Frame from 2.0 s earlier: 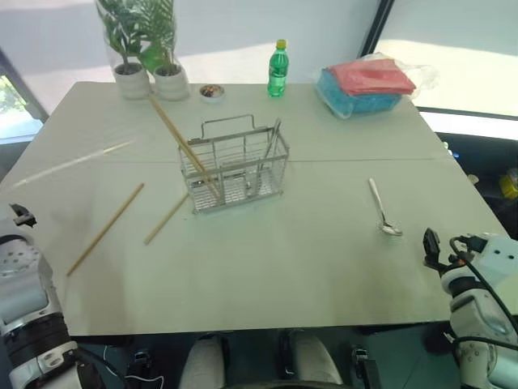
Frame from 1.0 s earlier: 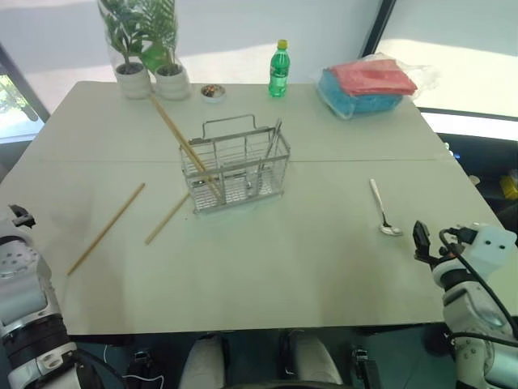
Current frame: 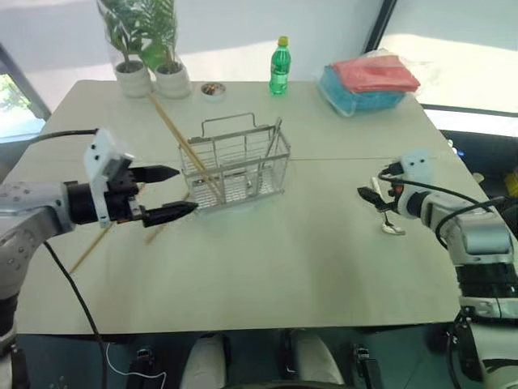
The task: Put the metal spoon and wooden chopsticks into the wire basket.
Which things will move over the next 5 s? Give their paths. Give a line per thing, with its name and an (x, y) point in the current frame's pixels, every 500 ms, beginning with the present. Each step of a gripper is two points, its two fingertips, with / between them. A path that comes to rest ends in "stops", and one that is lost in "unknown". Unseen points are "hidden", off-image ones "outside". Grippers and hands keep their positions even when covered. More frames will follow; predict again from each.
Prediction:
metal spoon: (384, 210) (380, 182) (376, 153) (346, 88) (271, 93) (265, 127) (269, 134) (272, 134) (274, 134) (270, 135) (268, 134)
wooden chopstick: (106, 229) (106, 229) (106, 229) (106, 229) (106, 229) (106, 229) (106, 229) (106, 229) (106, 229) (110, 224) (87, 203)
left gripper: (198, 205)/(180, 172) (209, 203)/(194, 168) (219, 201)/(207, 164) (219, 179)/(203, 141) (210, 163)/(188, 128) (206, 159)/(183, 124) (190, 167)/(166, 138) (166, 183)/(141, 163) (149, 202)/(125, 188) (142, 199)/(138, 195) (113, 170)/(109, 168)
right gripper: (357, 189)/(373, 190) (360, 165)/(372, 165) (363, 141)/(372, 139) (337, 76)/(345, 72) (264, 81)/(271, 78) (260, 69)/(283, 64) (275, 85)/(299, 69) (277, 158)/(291, 132) (280, 218)/(286, 186) (283, 224)/(290, 191) (287, 220)/(294, 188)

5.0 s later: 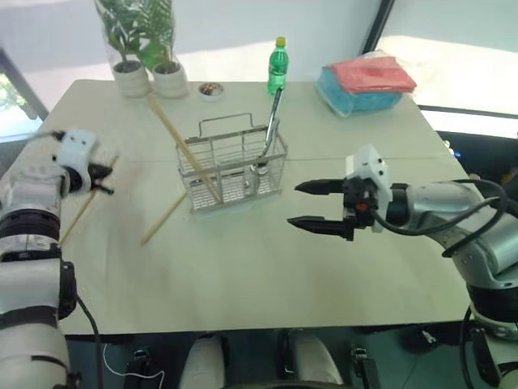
wooden chopstick: (87, 203) (153, 99) (192, 81) (197, 112) (202, 143) stops
wooden chopstick: (170, 216) (170, 216) (170, 216) (170, 216) (170, 216) (170, 216) (170, 216) (170, 216) (170, 215) (166, 199) (136, 127)
left gripper: (113, 170)/(109, 168) (157, 50)/(151, 48) (193, 12)/(183, 9) (202, 35)/(180, 31) (210, 58)/(177, 53) (117, 107)/(85, 88) (170, 201)/(150, 181) (191, 204)/(171, 184) (194, 205)/(177, 188) (188, 203)/(180, 196) outside
right gripper: (287, 220)/(294, 188) (288, 216)/(297, 186) (288, 210)/(300, 182) (289, 204)/(302, 175) (291, 197)/(305, 169) (287, 198)/(301, 172) (284, 202)/(299, 177) (284, 198)/(300, 174) (287, 195)/(304, 173) (290, 194)/(307, 171) (290, 198)/(306, 172)

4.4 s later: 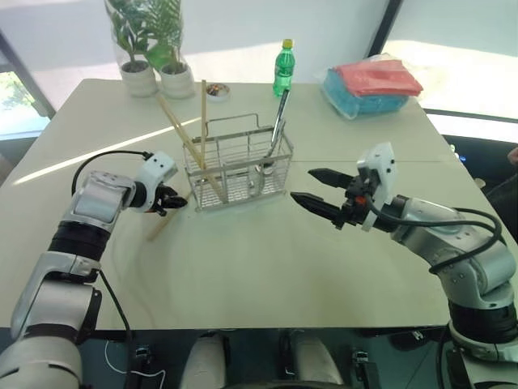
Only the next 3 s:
wooden chopstick: (172, 213) (142, 142) (112, 70) (117, 8) (195, 65) (220, 128) (219, 143)
left gripper: (188, 203)/(180, 196) outside outside outside (215, 82)/(210, 78) (231, 99)/(205, 93) (200, 81)/(160, 67)
right gripper: (290, 193)/(308, 171) (290, 198)/(306, 172) (291, 202)/(304, 173) (292, 203)/(303, 171) (296, 192)/(311, 164) (301, 185)/(318, 158) (302, 181)/(318, 155)

